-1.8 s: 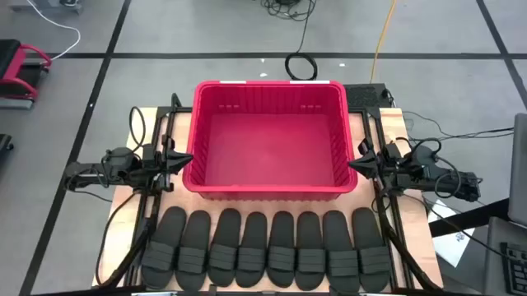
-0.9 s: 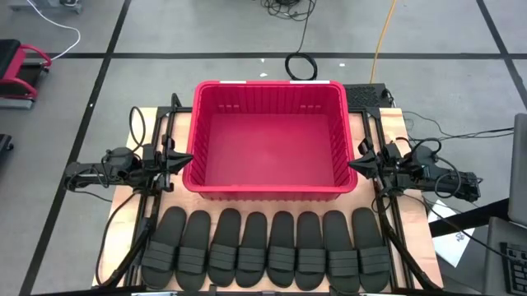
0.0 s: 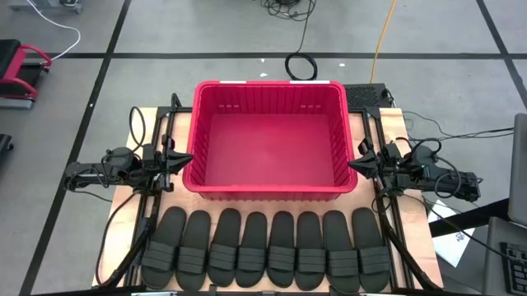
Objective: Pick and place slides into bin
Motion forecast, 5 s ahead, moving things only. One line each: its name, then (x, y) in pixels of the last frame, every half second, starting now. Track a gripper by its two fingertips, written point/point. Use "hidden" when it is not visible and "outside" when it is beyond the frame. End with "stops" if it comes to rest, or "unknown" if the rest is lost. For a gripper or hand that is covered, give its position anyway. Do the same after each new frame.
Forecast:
robot's right gripper: (349, 164)/(349, 164) (349, 164)/(349, 164) (349, 164)/(349, 164) (351, 161)/(351, 161) (352, 153)/(352, 150) (384, 191)/(381, 187) (386, 216)/(384, 213) (386, 220)/(381, 216) (379, 240)/(376, 237) (385, 254)/(378, 248) (373, 255)/(364, 247)

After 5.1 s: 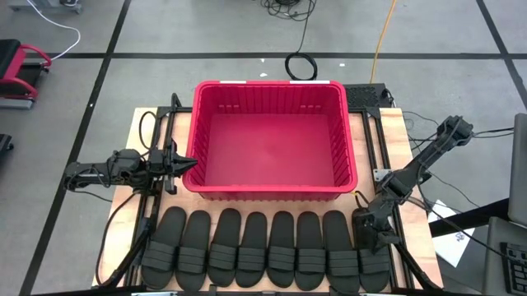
black slide sandal: (371, 250) (372, 250) (372, 250) (372, 250) (372, 246) (369, 241) (362, 203) (357, 157) (333, 127) (317, 121) (318, 134)
robot's right gripper: (373, 256)/(365, 247) (375, 261)/(367, 253) (370, 264)/(368, 262) (374, 266)/(373, 266) (379, 266)/(379, 266) (374, 259)/(374, 259) (363, 222)/(363, 222) (362, 174)/(362, 174) (332, 138)/(332, 138) (311, 132)/(311, 132) (316, 146)/(316, 146)

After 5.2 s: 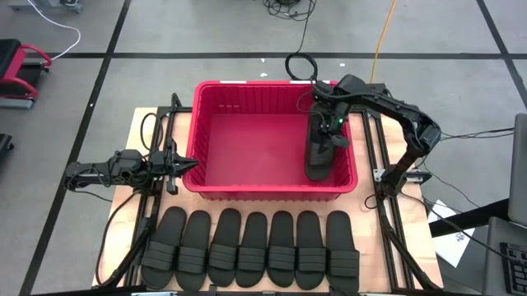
robot's right gripper: (319, 153)/(319, 152) (317, 152)/(317, 152) (314, 155)/(314, 155) (312, 153)/(312, 152) (315, 151)/(314, 148) (315, 149)/(315, 146) (315, 150)/(314, 143) (315, 144)/(315, 136) (293, 135)/(292, 133) (300, 151)/(300, 151) (305, 151)/(305, 151)

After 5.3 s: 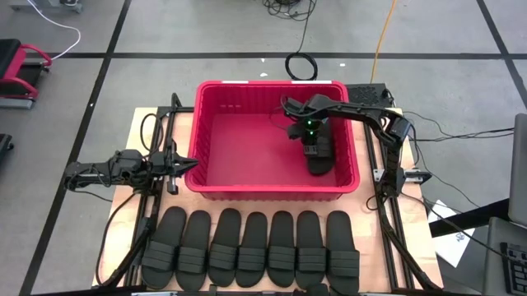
robot's right gripper: (309, 145)/(309, 145) (307, 146)/(307, 146) (313, 124)/(313, 124) (333, 161)/(333, 161) (359, 200)/(359, 200) (370, 232)/(370, 232) (348, 243)/(348, 243) (347, 255)/(347, 255) (353, 261)/(350, 250) (349, 262)/(345, 254) (349, 270)/(345, 264)

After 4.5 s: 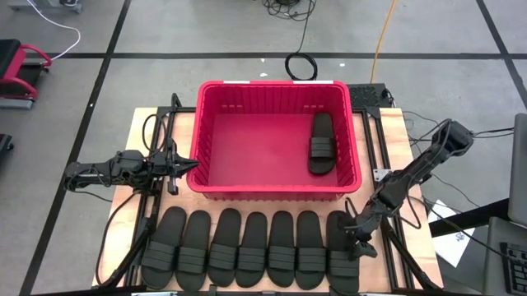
black slide sandal: (343, 253) (343, 255) (343, 256) (337, 220) (330, 156) (320, 113) (305, 116) (291, 129) (291, 141) (293, 147) (295, 147)
robot's right gripper: (349, 262)/(345, 254) (349, 270)/(345, 264) (352, 276)/(352, 276) (340, 226)/(340, 225) (321, 138)/(321, 138) (325, 130)/(325, 129) (307, 132)/(307, 132) (292, 143)/(292, 142) (293, 154)/(293, 154) (298, 154)/(298, 153) (300, 153)/(300, 153)

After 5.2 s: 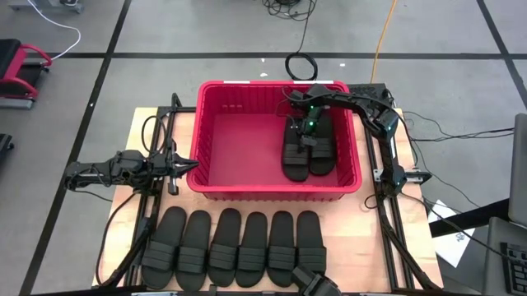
robot's left gripper: (199, 163)/(199, 165) (199, 163)/(199, 165) (199, 163)/(199, 165) (199, 163)/(199, 165) (199, 163)/(199, 165) (199, 163)/(199, 165) (199, 163)/(199, 165) (198, 163)/(199, 164) (189, 153)/(189, 154) (189, 153)/(188, 155) (184, 150)/(183, 152)
robot's right gripper: (300, 153)/(300, 153) (302, 153)/(301, 149) (297, 135)/(297, 128) (292, 150)/(292, 150) (297, 170)/(297, 170) (300, 165)/(300, 165) (303, 163)/(303, 163) (290, 145)/(290, 145) (319, 124)/(319, 124) (337, 136)/(337, 136) (349, 133)/(349, 133)

